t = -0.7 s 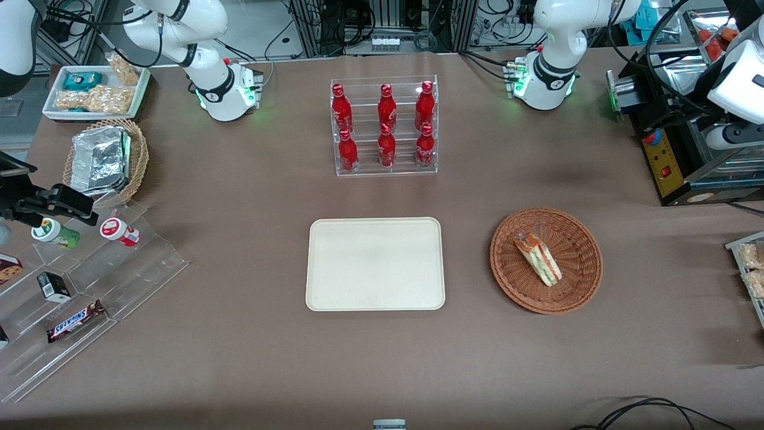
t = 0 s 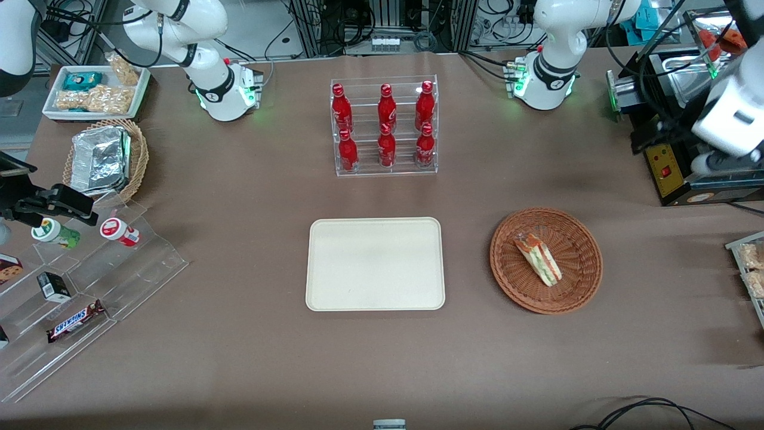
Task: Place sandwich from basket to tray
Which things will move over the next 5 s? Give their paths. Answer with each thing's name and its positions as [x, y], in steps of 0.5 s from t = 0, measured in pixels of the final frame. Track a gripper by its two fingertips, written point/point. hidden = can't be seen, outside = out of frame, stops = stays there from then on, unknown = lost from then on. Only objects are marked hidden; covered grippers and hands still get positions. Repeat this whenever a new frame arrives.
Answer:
wrapped triangular sandwich: [538, 258] [538, 258] [538, 258] [538, 258] [534, 246] [528, 233] [515, 219] [427, 214] [381, 242] stops
gripper: [635, 149]/[685, 142] [576, 212]/[614, 199] [543, 255]/[567, 232] [536, 268]/[557, 245] [527, 266]/[548, 244] [534, 251]/[542, 243] [518, 218]/[524, 215] [415, 198]/[421, 197] [378, 230]/[384, 230] [370, 234]/[390, 233] [372, 224]/[406, 221]

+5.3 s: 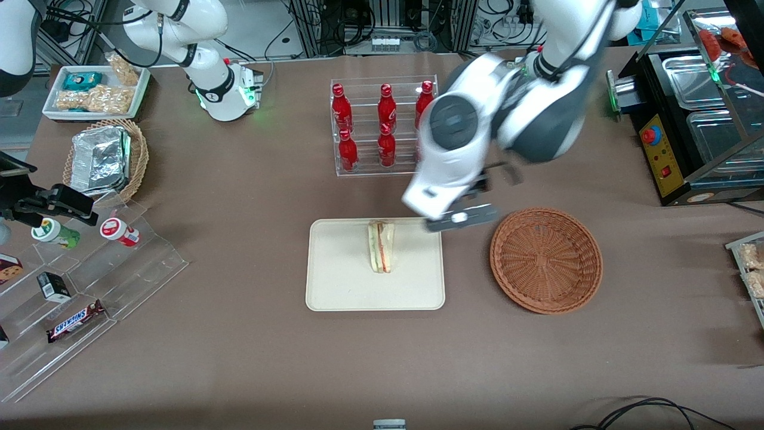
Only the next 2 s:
gripper: [430, 203]/[470, 195] [571, 162]/[621, 155] [603, 156]/[653, 152] [616, 132]/[669, 127] [633, 134]/[687, 129]

